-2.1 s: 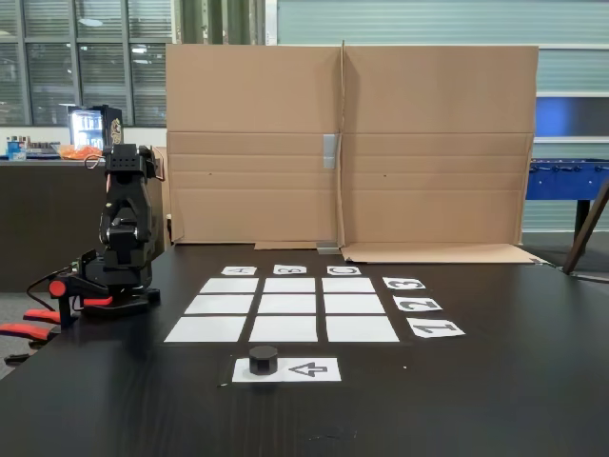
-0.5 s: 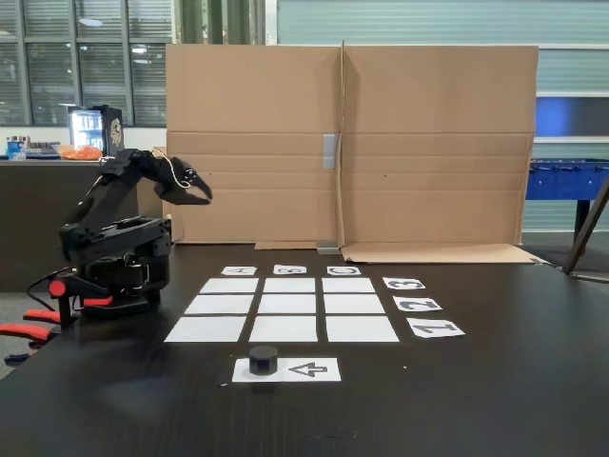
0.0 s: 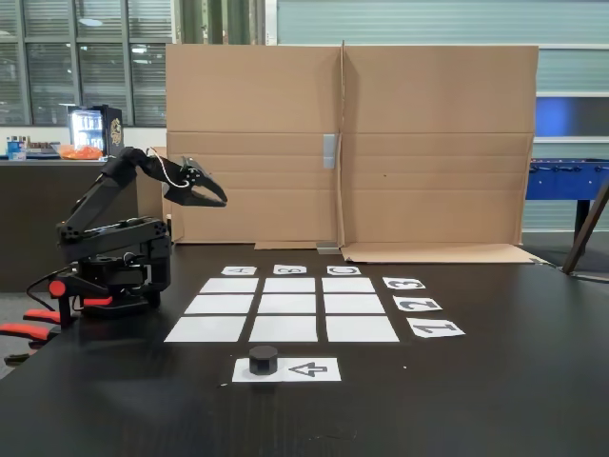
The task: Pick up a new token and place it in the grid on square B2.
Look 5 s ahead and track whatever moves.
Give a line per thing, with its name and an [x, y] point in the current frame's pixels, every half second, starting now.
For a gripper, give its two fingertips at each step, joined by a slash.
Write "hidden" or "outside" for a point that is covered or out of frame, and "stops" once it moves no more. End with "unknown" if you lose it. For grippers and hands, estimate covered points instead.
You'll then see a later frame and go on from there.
gripper: [227, 205]/[227, 205] [234, 210]/[234, 210] [240, 209]/[242, 207] [242, 225]/[250, 218] [247, 275]/[262, 269] [252, 318]/[270, 316] [250, 333]/[269, 336] [251, 344]/[269, 348] [254, 354]/[272, 359] [255, 362]/[274, 368] [257, 367]/[275, 373]

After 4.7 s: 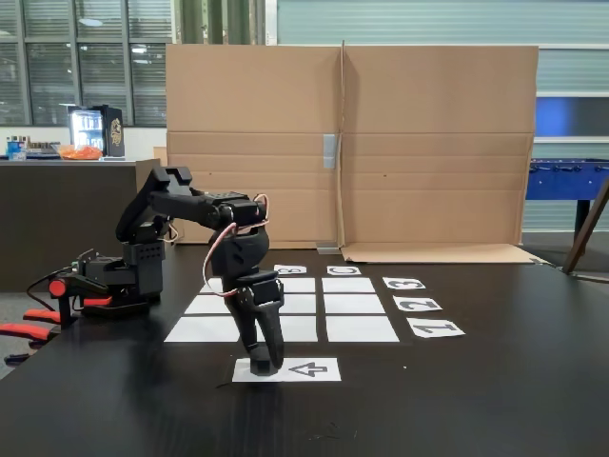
black cylindrical token: [264, 360] [264, 360] [263, 357] [269, 310] [278, 252] [284, 210] [284, 239] [283, 268] [282, 292] [282, 297] [282, 297]
gripper: [257, 365]/[275, 371] [257, 367]/[273, 372] [258, 367]/[271, 372] [261, 319]/[274, 317] [289, 239]/[304, 230] [282, 222]/[297, 213] [276, 249]/[292, 244] [276, 277]/[293, 275] [273, 301]/[290, 301] [273, 304]/[290, 304] [271, 305]/[296, 306]

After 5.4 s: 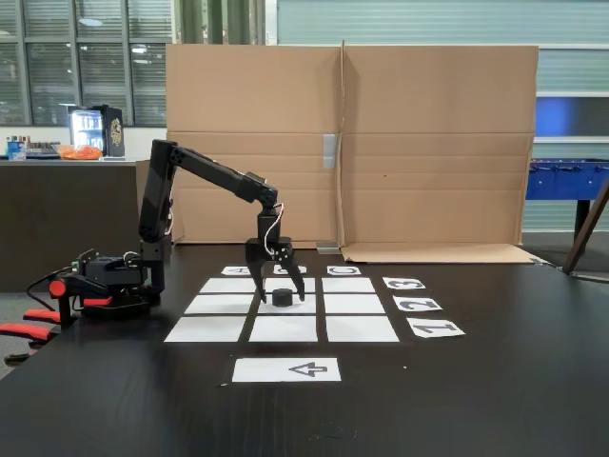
gripper: [267, 304]/[299, 305] [270, 286]/[305, 283] [278, 235]/[308, 217] [256, 173]/[271, 145] [219, 148]/[221, 138] [206, 172]/[206, 171] [204, 204]/[204, 204] [200, 210]/[200, 210] stops

